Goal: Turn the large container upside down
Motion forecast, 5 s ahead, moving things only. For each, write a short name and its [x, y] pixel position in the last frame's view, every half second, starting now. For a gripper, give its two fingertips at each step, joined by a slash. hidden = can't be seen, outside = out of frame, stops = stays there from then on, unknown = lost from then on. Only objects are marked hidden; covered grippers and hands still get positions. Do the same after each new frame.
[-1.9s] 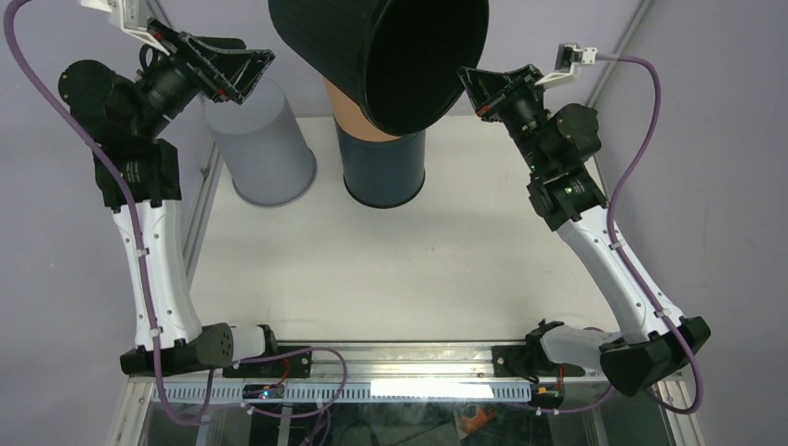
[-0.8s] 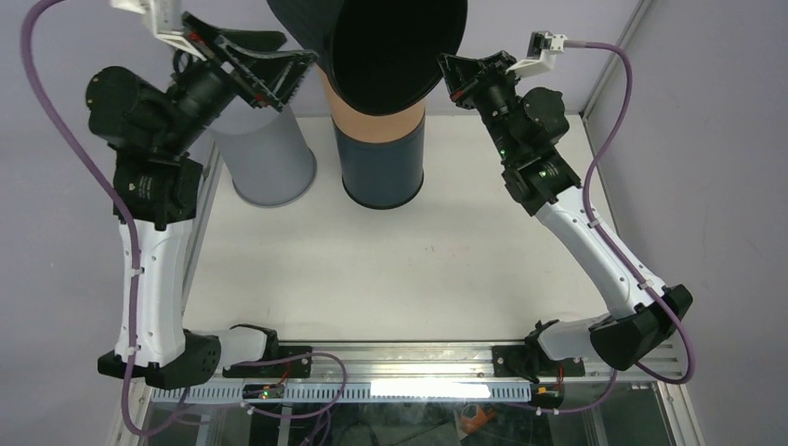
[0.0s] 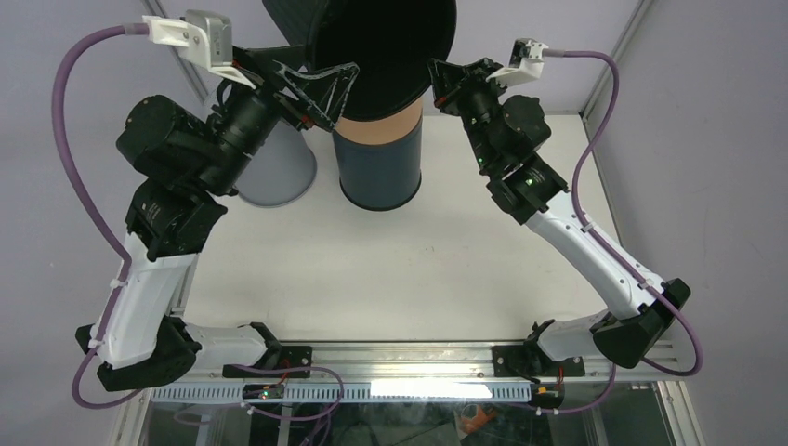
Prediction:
black ribbed bin: [362, 32] [358, 34] [367, 38] [385, 43] [410, 50] [453, 63] [489, 79] [497, 110] [484, 162] [478, 177] [480, 182]
dark blue bin: [373, 115] [373, 115] [373, 115] [373, 115] [373, 115] [373, 115] [370, 128] stops
robot's left gripper: [310, 48]/[356, 64] [295, 62]/[347, 64] [303, 74]/[311, 73] [315, 88]/[317, 88] [330, 91]/[332, 90] [367, 78]/[369, 78] [412, 70]/[415, 70] [444, 96]/[446, 96] [451, 151]/[452, 151] [443, 169]/[444, 169] [453, 182]/[455, 182]
robot's right gripper: [432, 61]/[432, 61] [427, 65]/[427, 65] [428, 68]/[428, 68] [402, 81]/[432, 86] [427, 95]/[461, 98] [472, 124]/[506, 120] [539, 128]/[575, 124] [567, 108]/[609, 115] [510, 98]/[556, 115] [521, 121]/[540, 155] [508, 137]/[513, 172]

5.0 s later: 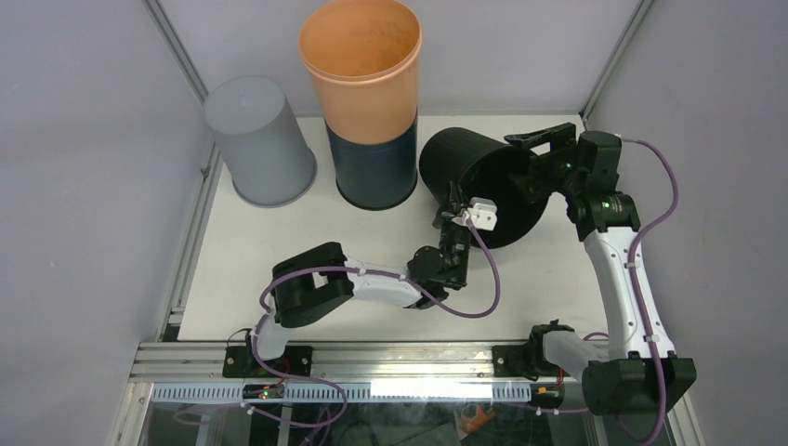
black ribbed bin: [480, 182] [481, 184] [495, 170] [502, 113] [493, 100] [486, 100] [473, 116] [479, 132] [517, 153] stops
robot's left gripper: [454, 183]/[455, 183] [461, 195]/[462, 195] [443, 189]/[483, 198] [417, 172]/[463, 183] [384, 195]/[427, 201] [383, 200]/[425, 206] [384, 202]/[426, 209] [392, 207]/[433, 216] stops
robot's right gripper: [507, 138]/[511, 172] [500, 144]/[499, 156] [505, 154]/[505, 155] [514, 123]/[514, 123] [497, 120]/[497, 120] [489, 108]/[489, 109] [478, 149]/[478, 150] [483, 173]/[483, 174] [489, 204]/[488, 219] [499, 201]/[497, 223] [495, 211]/[507, 234]

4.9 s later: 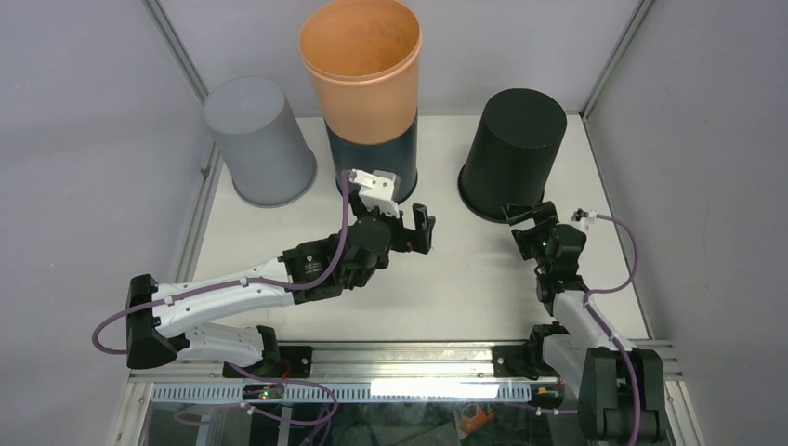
black ribbed bin: [512, 154] [512, 155] [535, 126] [539, 115] stops
large orange bucket: [363, 83] [363, 83] [363, 83] [363, 83] [363, 83] [363, 83] [362, 83] [357, 102] [352, 116] stops
dark blue bin: [369, 131] [369, 131] [369, 131] [369, 131] [369, 131] [369, 131] [369, 131] [362, 153] [358, 169] stops
robot's left gripper: [391, 208]/[432, 217] [381, 210]/[421, 217] [369, 209]/[410, 213] [370, 210]/[411, 213] [348, 161]/[394, 163] [277, 148]/[317, 135] [291, 166]/[328, 155] [292, 169]/[330, 158] [280, 151]/[317, 140] [267, 129]/[302, 116] [276, 123]/[312, 101]
robot's right gripper: [503, 204]/[513, 228] [417, 201]/[442, 210] [460, 161]/[484, 177] [480, 134]/[502, 153] [453, 92]/[481, 105] [424, 22]/[448, 33] [403, 31]/[421, 40] [408, 31]/[410, 33] [393, 39]/[393, 39] [386, 26]/[419, 31] [396, 33]/[432, 33]

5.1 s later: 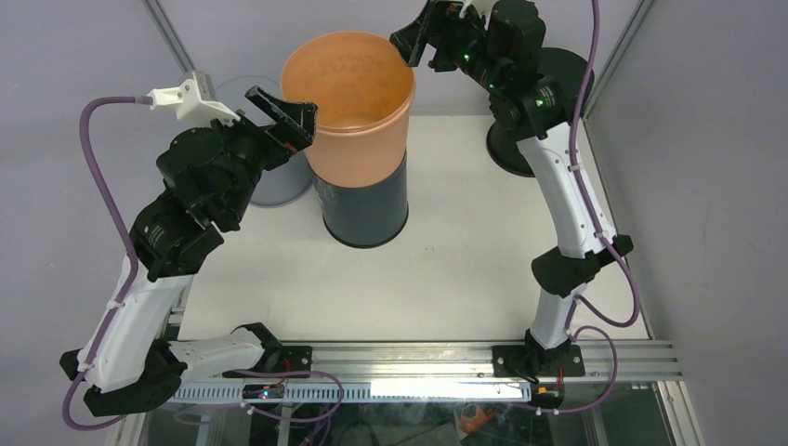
large orange bucket: [351, 118] [351, 118] [351, 119] [354, 121] [362, 93] [374, 80] [393, 114] [413, 148] [421, 180] [426, 190] [435, 179]
dark blue bin: [358, 171] [358, 171] [358, 172] [358, 175] [363, 133] [368, 113] stops
robot's left gripper: [277, 126]/[313, 104] [287, 133]/[322, 113] [296, 135]/[330, 115] [303, 125]/[319, 115] [310, 114]/[313, 112] [315, 99]/[318, 98] [318, 98]/[321, 98] [362, 168]/[365, 167] [370, 191]/[372, 191] [380, 186]/[382, 186] [387, 192]/[390, 192]
robot's right gripper: [394, 36]/[429, 36] [388, 56]/[408, 57] [394, 59]/[402, 60] [397, 59]/[401, 60] [411, 52]/[415, 52] [427, 41]/[432, 41] [435, 49]/[439, 48] [463, 125]/[468, 124] [466, 166]/[471, 166] [467, 191]/[479, 191] [454, 168]/[491, 165]

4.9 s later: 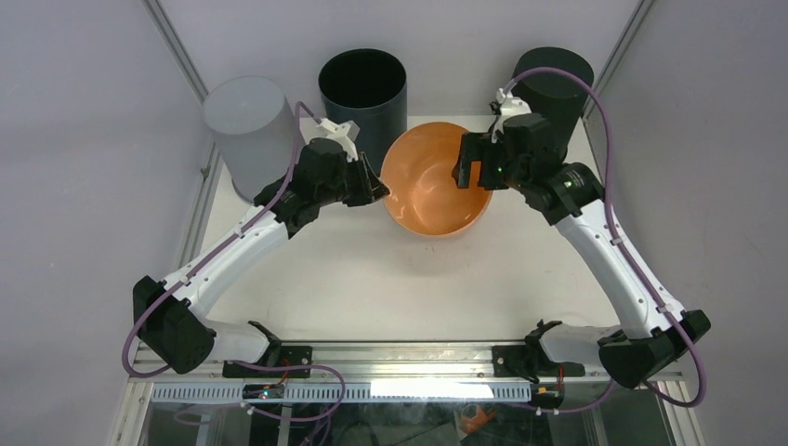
large orange bucket: [435, 180] [440, 177] [440, 190] [444, 203] [446, 219] [447, 212] [441, 212] [442, 210] [440, 206] [447, 203] [398, 231]
robot's left gripper: [386, 191]/[389, 191] [391, 186]/[394, 186] [391, 190]/[394, 189] [394, 196]/[396, 195] [392, 202]/[395, 201] [393, 194]/[396, 194] [390, 193]/[393, 193] [389, 192]/[392, 192] [388, 190]/[391, 190] [371, 177]/[402, 171] [330, 153]/[363, 143]
robot's right gripper: [453, 173]/[490, 170] [458, 170]/[496, 166] [456, 187]/[493, 184] [455, 188]/[492, 186] [454, 167]/[493, 166] [453, 157]/[491, 153] [414, 228]/[433, 200] [407, 260]/[420, 229] [417, 249]/[418, 247] [417, 231]/[418, 231] [408, 208]/[409, 208]

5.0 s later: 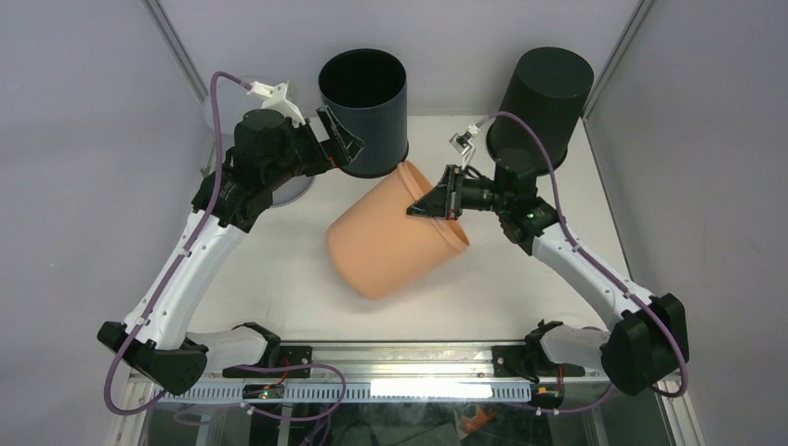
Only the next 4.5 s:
large orange bucket: [395, 233] [376, 248] [383, 240] [388, 230] [391, 234] [394, 233] [402, 234] [429, 274] [443, 284] [446, 285]
robot's left gripper: [328, 153]/[362, 142] [310, 146]/[344, 135] [314, 150]/[348, 139] [318, 151]/[352, 140] [319, 151]/[353, 140] [320, 155]/[353, 144] [321, 156]/[355, 146] [325, 157]/[358, 147] [335, 161]/[367, 153] [345, 170]/[376, 166]
robot's right gripper: [407, 209]/[407, 209] [400, 208]/[400, 208] [420, 200]/[420, 200] [438, 199]/[438, 199] [438, 202]/[438, 203] [440, 203]/[440, 205] [449, 206]/[450, 212] [449, 238]/[455, 250] [455, 215]/[469, 229] [464, 159]/[483, 162]

